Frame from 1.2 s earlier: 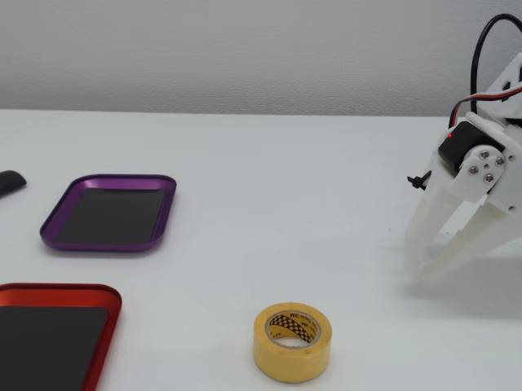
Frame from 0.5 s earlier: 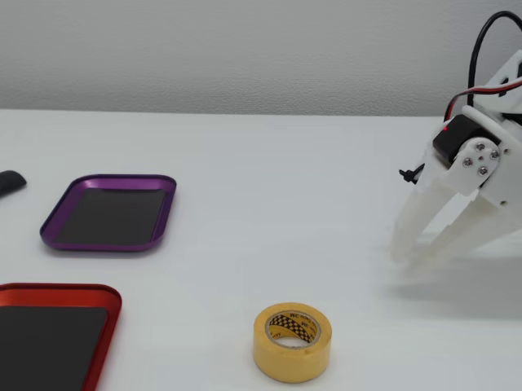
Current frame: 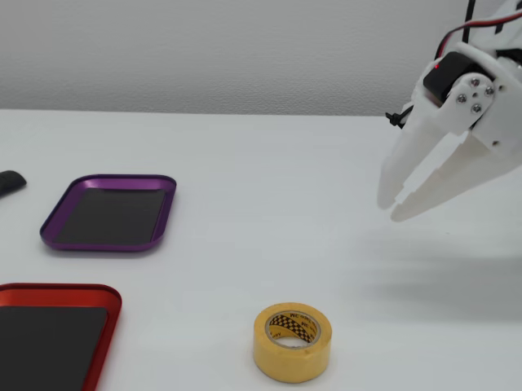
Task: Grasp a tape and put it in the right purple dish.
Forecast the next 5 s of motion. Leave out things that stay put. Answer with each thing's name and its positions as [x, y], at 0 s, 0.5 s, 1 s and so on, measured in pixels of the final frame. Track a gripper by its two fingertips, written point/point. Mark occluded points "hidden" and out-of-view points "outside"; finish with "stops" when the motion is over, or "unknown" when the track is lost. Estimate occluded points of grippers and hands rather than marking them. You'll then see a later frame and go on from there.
yellow tape roll: [292, 342] [292, 342] [292, 342] [296, 345] [311, 347] [302, 265] [236, 106] [164, 128] [119, 182] [113, 212] [112, 213]
white robot gripper: [383, 208]/[394, 220] [346, 250]/[407, 253] [321, 289]/[387, 286] [315, 331]/[380, 319] [322, 340]/[369, 332] [323, 258]/[343, 260] [260, 108]/[276, 124] [182, 134]/[197, 146] [136, 184]/[153, 194] [133, 181]/[154, 192] [118, 121]/[180, 147]

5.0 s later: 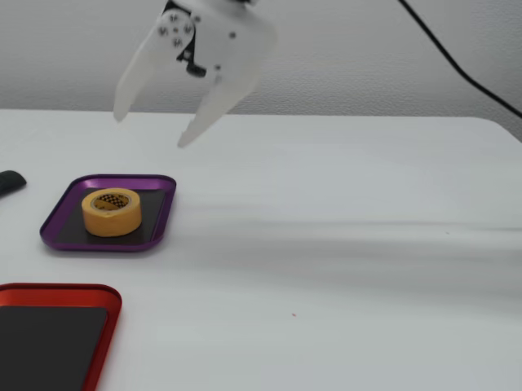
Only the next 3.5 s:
white robot gripper: [118, 121]/[180, 147] outside [346, 112]/[413, 147] [354, 181]/[412, 217] [378, 233]/[415, 260] [408, 251]/[418, 261] stops

